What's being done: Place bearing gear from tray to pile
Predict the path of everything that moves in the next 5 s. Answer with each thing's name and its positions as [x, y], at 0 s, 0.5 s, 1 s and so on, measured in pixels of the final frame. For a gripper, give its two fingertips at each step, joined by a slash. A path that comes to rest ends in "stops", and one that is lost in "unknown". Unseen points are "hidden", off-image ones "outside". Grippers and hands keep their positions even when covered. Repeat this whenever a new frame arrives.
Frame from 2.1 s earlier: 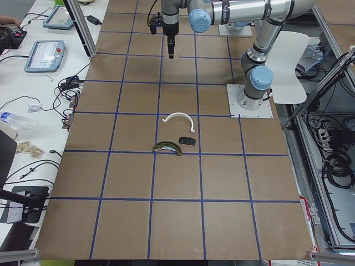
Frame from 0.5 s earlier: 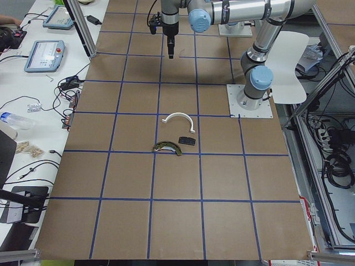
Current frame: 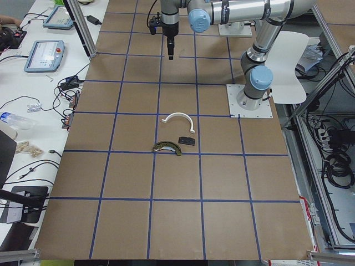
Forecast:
small black bearing gear: hidden hidden hidden hidden hidden hidden hidden hidden hidden [158, 24] [161, 50]
robot's right gripper: outside outside outside outside outside outside outside outside outside [156, 29]/[157, 27] [161, 54]/[163, 52]

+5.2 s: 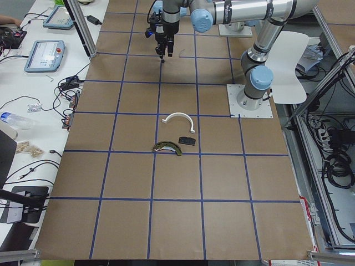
small black bearing gear: [163, 62] [163, 62] [163, 62] [163, 62] [163, 62] [163, 62] [163, 62] [162, 62] [162, 63] [158, 69] [154, 75]
robot's left gripper: [170, 57]/[170, 46] [170, 58]/[171, 47] [168, 60]/[168, 49] [162, 59]/[163, 49] [159, 61]/[161, 52] [158, 65]/[161, 56] [159, 66]/[162, 58] [161, 67]/[164, 60] [161, 65]/[162, 63] [158, 63]/[159, 61] [149, 69]/[150, 66]
robot's right gripper: [163, 58]/[164, 56] [154, 47]/[158, 41] [154, 13]/[156, 6] outside outside outside outside outside stops

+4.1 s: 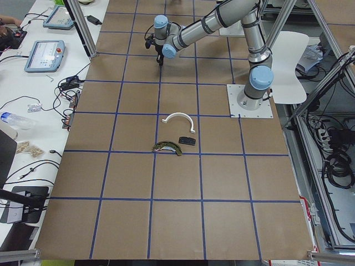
small black bearing gear: [161, 63] [157, 70] [153, 77] [148, 84] [158, 104] [166, 123] [169, 128] [171, 128] [173, 128] stops
small black bearing gear: hidden hidden hidden hidden hidden hidden hidden [169, 38] [170, 46] hidden hidden
robot's left gripper: [161, 65]/[162, 63] [156, 63]/[157, 61] [147, 72]/[148, 69] [149, 87]/[150, 84] [158, 106]/[159, 103] [168, 126]/[169, 123] [169, 131]/[170, 127] [171, 129]/[172, 125] [173, 129]/[174, 125] [171, 132]/[173, 121] [154, 112]/[158, 99]
robot's right gripper: outside outside outside outside outside outside [167, 14]/[167, 12] [169, 37]/[169, 36] [172, 49]/[172, 48] [167, 46]/[169, 41] [155, 22]/[158, 16]

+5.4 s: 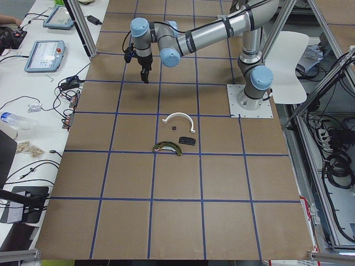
small black bearing gear: hidden hidden hidden [171, 55] [171, 55] [171, 55] [171, 55] [168, 56] [163, 56] [157, 60] [145, 81]
robot's left gripper: [147, 83]/[150, 72] [153, 62]/[156, 52] [161, 59]/[163, 50] [166, 59]/[169, 50] [170, 61]/[172, 52] [170, 60]/[172, 53] [170, 60]/[172, 54] [170, 60]/[171, 56] [168, 57]/[169, 55] [155, 60]/[156, 57] [145, 86]/[146, 83]

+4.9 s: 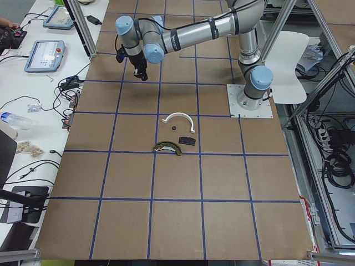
small black bearing gear: [144, 78] [150, 98] [156, 119] [162, 129] [167, 130] [169, 131] [170, 132] stops
robot's left gripper: [145, 82]/[146, 78] [148, 111]/[149, 108] [156, 126]/[157, 122] [163, 130]/[164, 126] [168, 131]/[169, 127] [169, 131]/[170, 128] [170, 134]/[171, 130] [170, 134]/[171, 130] [171, 134]/[173, 129] [166, 135]/[169, 123] [157, 113]/[159, 101]

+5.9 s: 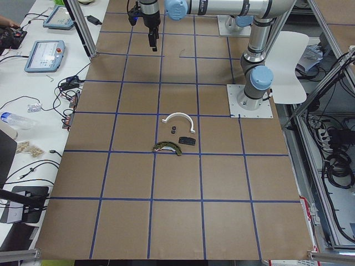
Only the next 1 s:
robot's left gripper: [156, 51]/[157, 39] [161, 41]/[162, 30] [164, 41]/[165, 29]

